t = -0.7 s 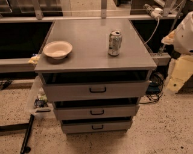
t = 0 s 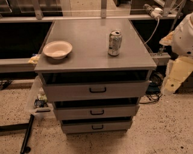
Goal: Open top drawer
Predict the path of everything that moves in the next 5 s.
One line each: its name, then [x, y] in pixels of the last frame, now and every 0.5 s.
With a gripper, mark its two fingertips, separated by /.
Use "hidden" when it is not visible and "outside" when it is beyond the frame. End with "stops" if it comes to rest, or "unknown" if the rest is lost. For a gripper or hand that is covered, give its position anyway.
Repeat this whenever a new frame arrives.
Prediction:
white gripper with yellow fingers: [160, 42]/[165, 94] [153, 50]/[159, 99] [147, 57]/[152, 104] [139, 65]/[144, 109] [130, 73]/[135, 112] [130, 73]/[134, 111] [130, 74]/[134, 110] [130, 74]/[133, 109] [127, 75]/[131, 108] [125, 76]/[129, 108] [126, 77]/[130, 108]

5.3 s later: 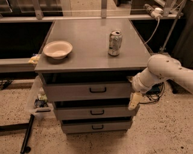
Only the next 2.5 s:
grey drawer with black handle: [96, 87] [96, 87] [96, 89] [96, 90] [96, 92] [96, 96]
white gripper with yellow fingers: [127, 78]/[130, 109] [129, 79]/[133, 112] [131, 81]/[135, 115] [133, 83]/[136, 116] [135, 87]/[139, 123] [137, 94]/[142, 131]

